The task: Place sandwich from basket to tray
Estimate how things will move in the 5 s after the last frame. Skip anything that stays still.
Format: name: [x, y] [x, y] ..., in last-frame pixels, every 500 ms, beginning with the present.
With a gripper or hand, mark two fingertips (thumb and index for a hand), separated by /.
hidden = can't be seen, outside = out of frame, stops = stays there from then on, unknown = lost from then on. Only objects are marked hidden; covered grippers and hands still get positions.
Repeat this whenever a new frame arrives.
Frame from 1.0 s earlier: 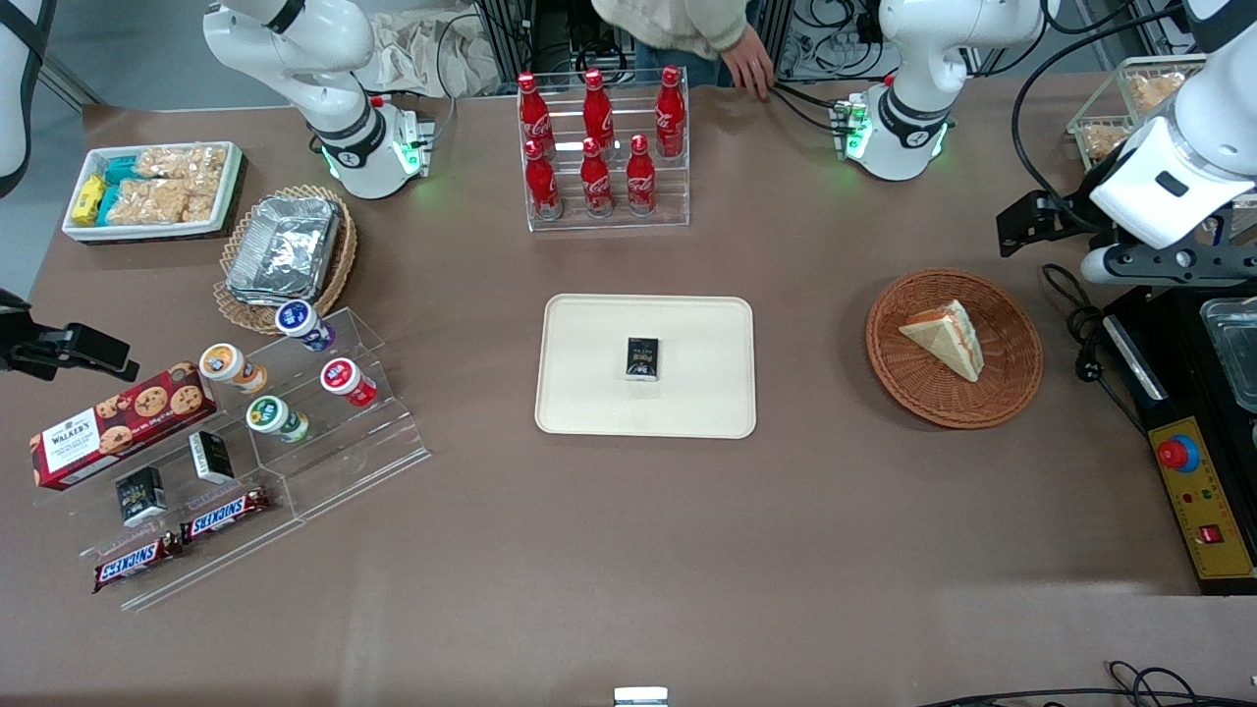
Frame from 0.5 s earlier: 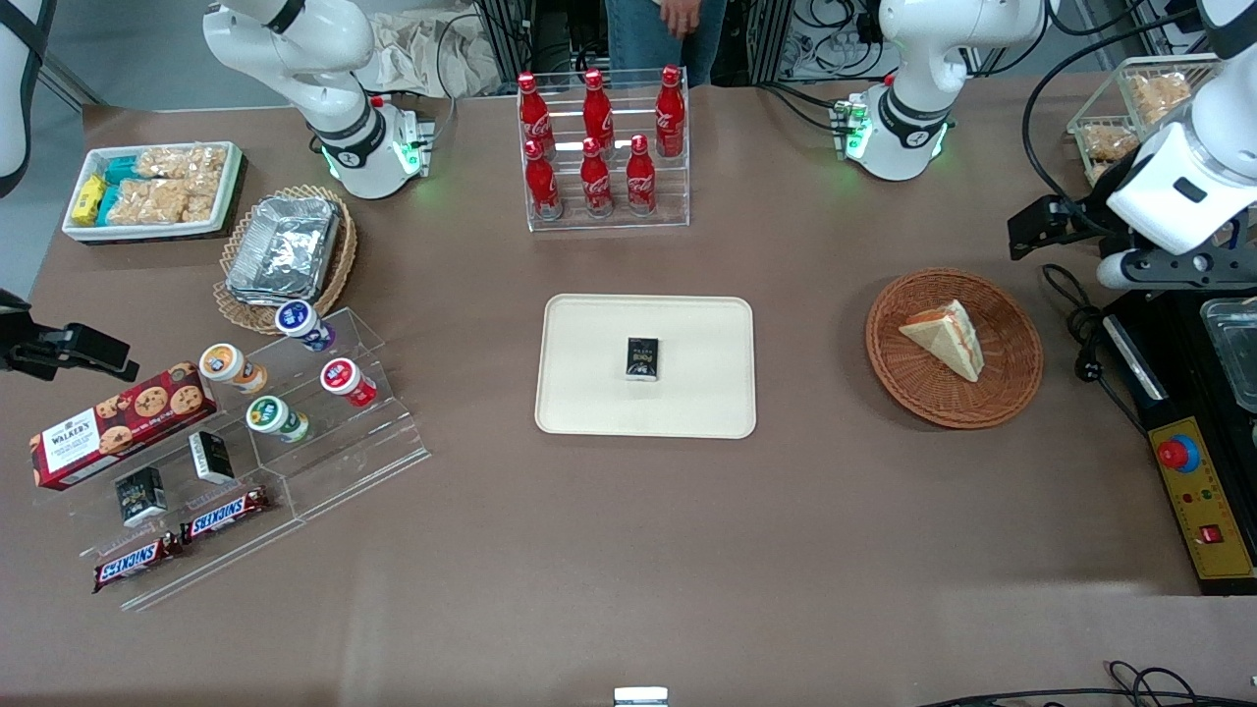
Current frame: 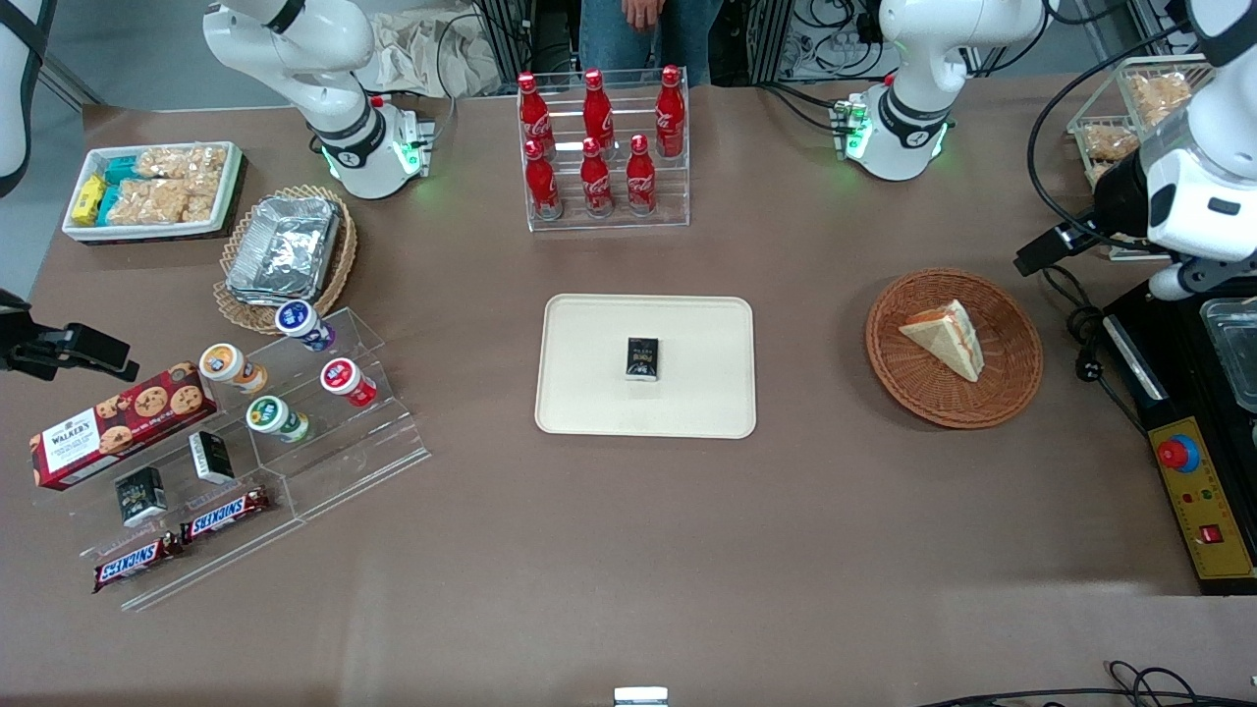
triangular wrapped sandwich: [945, 338] [945, 338] [945, 338] [946, 337] [951, 332] [956, 328] [940, 320] [832, 323] [746, 341] [734, 356] [731, 359]
human hand: [654, 18]/[644, 29] [605, 38]/[598, 55] [577, 39]/[570, 57] [566, 36]/[558, 54] [588, 32]/[580, 49] [611, 27]/[603, 45] [619, 26]/[611, 44] [593, 37]/[585, 54] [586, 44]/[578, 62] [589, 47]/[581, 64] [635, 44]/[629, 60]
gripper: [1024, 270]/[1087, 237] [1006, 275]/[1058, 239] [956, 326]/[999, 292] [931, 351]/[968, 316] [934, 345]/[961, 321] [946, 340]/[957, 330] [965, 302]/[972, 299] [827, 280]/[835, 280] [735, 322]/[742, 323] [732, 339]/[742, 341] [716, 336]/[763, 343]

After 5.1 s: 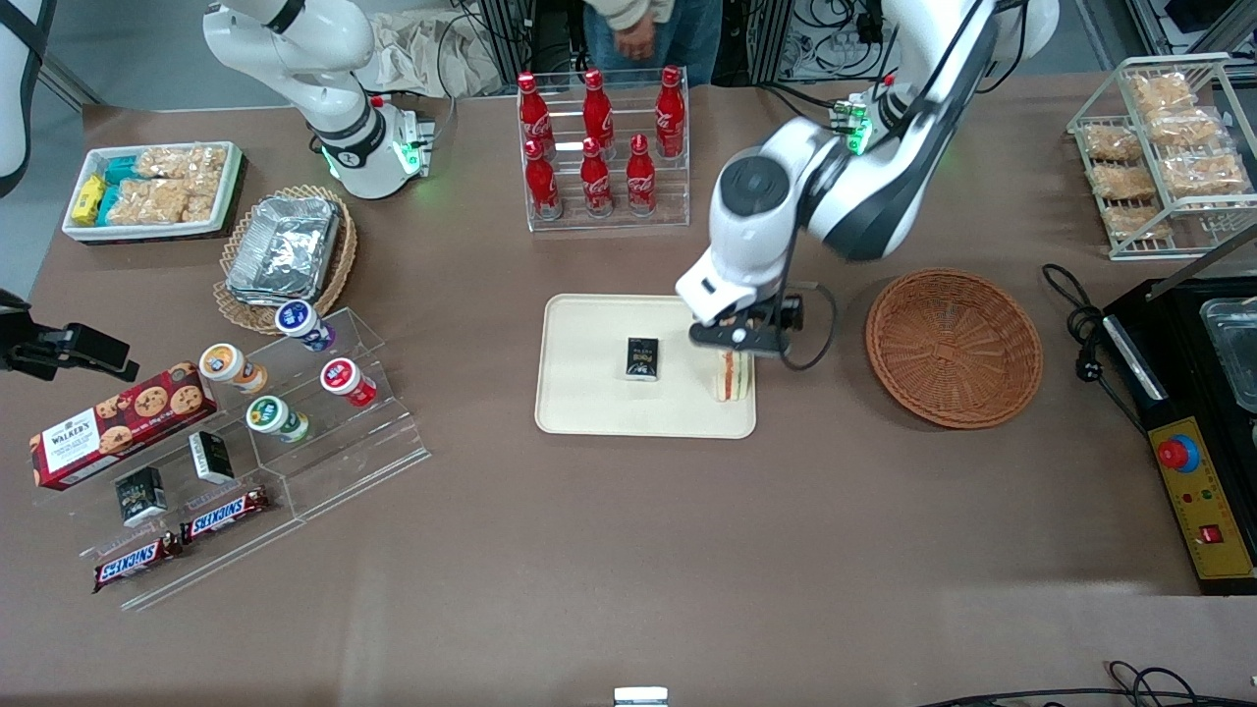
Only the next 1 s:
human hand: [650, 43]/[644, 59] [699, 18]/[706, 30] [709, 31]/[715, 45]
gripper: [716, 327]/[773, 334] [836, 275]/[909, 278] [1027, 255]/[1105, 256]

